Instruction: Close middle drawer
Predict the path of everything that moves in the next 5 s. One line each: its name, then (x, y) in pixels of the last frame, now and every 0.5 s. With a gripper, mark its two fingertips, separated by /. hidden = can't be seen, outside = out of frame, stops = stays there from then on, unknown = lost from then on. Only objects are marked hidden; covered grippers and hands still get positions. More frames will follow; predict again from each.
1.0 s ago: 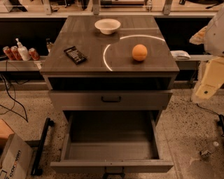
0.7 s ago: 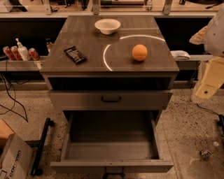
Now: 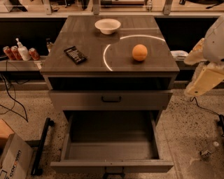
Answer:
robot gripper with yellow fingers: (184, 62)/(185, 94) (174, 87)/(175, 98) (168, 105)/(169, 109) (164, 107)/(165, 111) (157, 117)/(157, 121) (151, 132)/(151, 136) (144, 146)/(145, 151) (142, 148)/(142, 153) (139, 154)/(139, 158) (138, 160)/(138, 164) (136, 167)/(136, 171)

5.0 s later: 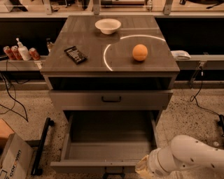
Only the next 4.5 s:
gray drawer with black handle: (112, 142) (112, 142) (112, 139) (112, 136) (112, 132) (112, 127) (112, 122) (112, 118) (112, 115) (112, 115)
robot gripper with yellow fingers: (136, 167)/(136, 171) (135, 170)/(136, 174) (136, 169)/(136, 173) (136, 166)/(136, 170) (135, 160)/(135, 163) (134, 152)/(135, 156) (134, 144)/(134, 147) (134, 138)/(134, 141) (133, 135)/(134, 138) (134, 134)/(132, 142)

